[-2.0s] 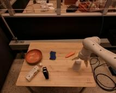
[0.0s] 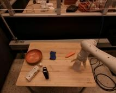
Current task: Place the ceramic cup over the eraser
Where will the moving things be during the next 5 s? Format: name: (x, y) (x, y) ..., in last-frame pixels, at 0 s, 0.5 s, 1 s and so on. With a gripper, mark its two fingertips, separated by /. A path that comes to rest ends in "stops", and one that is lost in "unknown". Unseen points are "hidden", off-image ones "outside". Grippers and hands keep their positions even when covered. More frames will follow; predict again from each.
white ceramic cup: (77, 65) (77, 65) (77, 66) (78, 66) (79, 64) (78, 62) (75, 60) (71, 60) (66, 60) (61, 60) (57, 60)
robot's right gripper: (85, 68)/(73, 63) (84, 69)/(72, 63) (83, 68)/(73, 64) (80, 67)/(77, 66) (81, 65)/(79, 64) (80, 62)/(78, 62) (77, 61)/(75, 61) (74, 60)/(72, 60) (70, 60)/(68, 60) (65, 60)/(63, 60) (59, 60)/(57, 60)

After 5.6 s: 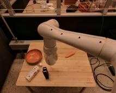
white ceramic cup: (51, 60) (48, 62) (46, 63) (46, 63) (45, 64) (44, 67) (44, 69) (43, 70) (43, 71) (42, 71) (42, 72)
robot's right gripper: (53, 62)/(51, 62) (50, 64)/(48, 64) (48, 65)/(46, 65) (48, 65)/(46, 66) (48, 65)/(46, 66) (46, 68)/(44, 69) (47, 70)/(45, 71) (46, 72)/(44, 73) (45, 73)/(43, 74) (45, 74)/(43, 74) (44, 74)/(43, 75)

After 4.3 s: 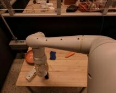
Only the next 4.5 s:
robot's right gripper: (45, 73)/(43, 74) (45, 74)/(43, 75) (44, 74)/(43, 75) (45, 74)/(43, 75) (45, 74)/(43, 75) (45, 75)/(43, 76) (45, 75)/(43, 76) (45, 75)/(43, 76) (47, 75)/(42, 78) (50, 74)/(40, 79)

